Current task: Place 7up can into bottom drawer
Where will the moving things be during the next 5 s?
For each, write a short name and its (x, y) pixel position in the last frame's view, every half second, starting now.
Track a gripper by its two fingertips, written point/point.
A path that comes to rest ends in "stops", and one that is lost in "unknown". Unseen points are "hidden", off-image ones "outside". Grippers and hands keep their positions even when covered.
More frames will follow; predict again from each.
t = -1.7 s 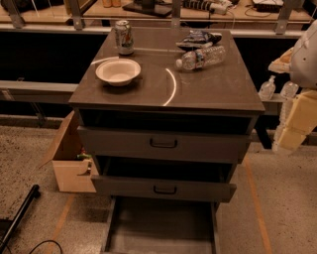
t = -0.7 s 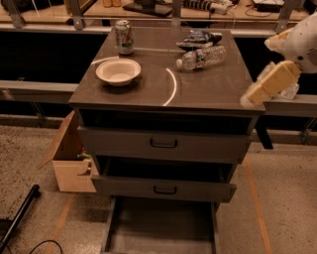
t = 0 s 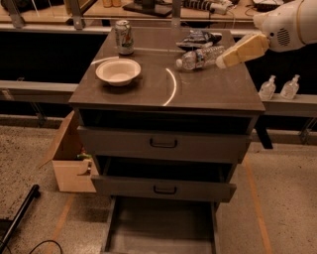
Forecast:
gripper with yellow fingers: (218, 63)/(254, 19) (211, 64)/(249, 22) (181, 63)/(217, 30) (147, 56)/(181, 32) (132, 40)/(171, 20) (123, 34)/(163, 13) (120, 33)/(159, 12) (118, 35)/(157, 15) (116, 39)/(154, 19) (114, 42)/(151, 23) (111, 43)/(148, 24)

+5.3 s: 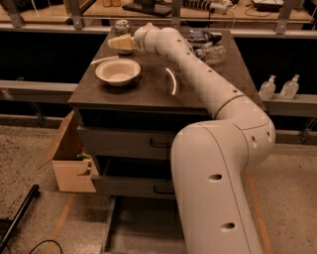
silver 7up can: (124, 38) (124, 38) (124, 38) (123, 37) (120, 37) (127, 24) (139, 15) (151, 16) (158, 21) (162, 44) (161, 75)
gripper with yellow fingers: (108, 43)/(145, 24) (105, 43)/(141, 25) (104, 43)/(138, 25) (105, 41)/(125, 29) (109, 37)/(120, 31) (116, 25)/(128, 18) (127, 15)/(142, 8) (140, 17)/(154, 9) (148, 23)/(164, 14) (153, 49)/(166, 36) (152, 83)/(163, 65)

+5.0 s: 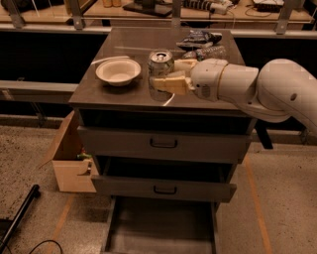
silver 7up can: (161, 75) (160, 89) (159, 102) (150, 131) (140, 159) (134, 181) (133, 190) (134, 211) (134, 223) (137, 224) (138, 225)
gripper with yellow fingers: (152, 83)/(163, 65) (152, 97)/(163, 78) (152, 112)/(162, 92) (143, 142)/(152, 119) (134, 172)/(142, 147) (129, 195)/(135, 169) (130, 204)/(134, 178) (132, 224)/(135, 200) (134, 236)/(136, 212) (137, 237)/(139, 215) (138, 238)/(139, 216)

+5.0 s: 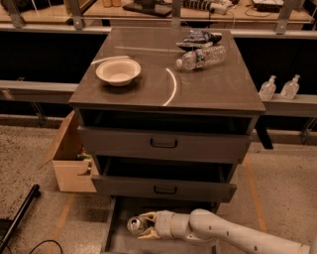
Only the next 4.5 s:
silver 7up can: (138, 225) (141, 223) (143, 220) (147, 220) (150, 222) (151, 224) (151, 224) (154, 226) (155, 226) (157, 225)
gripper with yellow fingers: (138, 238)/(139, 216) (140, 235)/(141, 215) (142, 231)/(144, 212) (145, 230)/(149, 211) (148, 231)/(152, 213) (149, 234)/(153, 216) (147, 233)/(153, 215) (156, 243)/(162, 211) (168, 237)/(173, 217) (181, 232)/(183, 224)

